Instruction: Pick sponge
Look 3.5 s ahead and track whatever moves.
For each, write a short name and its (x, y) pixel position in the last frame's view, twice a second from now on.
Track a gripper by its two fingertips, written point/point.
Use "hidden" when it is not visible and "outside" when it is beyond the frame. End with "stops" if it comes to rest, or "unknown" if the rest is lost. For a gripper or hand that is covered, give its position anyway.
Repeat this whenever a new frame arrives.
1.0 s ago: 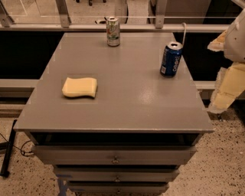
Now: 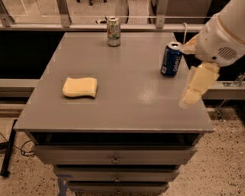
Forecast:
yellow sponge: (80, 87) (80, 87) (80, 87) (80, 87) (80, 87) (79, 87) (81, 82) (84, 75)
robot gripper: (184, 105)/(181, 50) (142, 103)/(141, 51) (113, 100)/(115, 52) (93, 100)/(98, 55) (83, 103)/(89, 62) (80, 98)/(83, 72) (81, 90)/(83, 72) (84, 81)/(86, 65)

